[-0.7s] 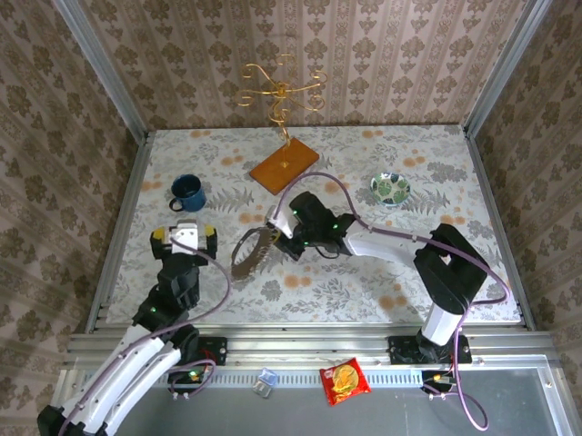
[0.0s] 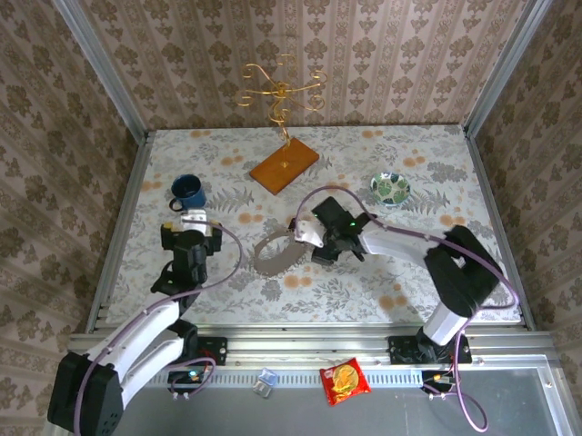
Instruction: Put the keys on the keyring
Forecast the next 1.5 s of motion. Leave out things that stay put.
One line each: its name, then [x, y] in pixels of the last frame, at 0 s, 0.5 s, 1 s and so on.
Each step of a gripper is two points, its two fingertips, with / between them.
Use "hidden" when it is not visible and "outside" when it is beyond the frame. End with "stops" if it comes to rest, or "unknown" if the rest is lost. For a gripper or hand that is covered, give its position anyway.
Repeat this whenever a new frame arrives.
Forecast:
robot's left gripper: [174, 223]/[209, 222] [177, 216]/[211, 218] [182, 211]/[214, 214] [176, 208]/[208, 208]
robot's right gripper: [316, 255]/[321, 237] [370, 217]/[399, 205] [376, 210]/[407, 203] [381, 203]/[412, 200]

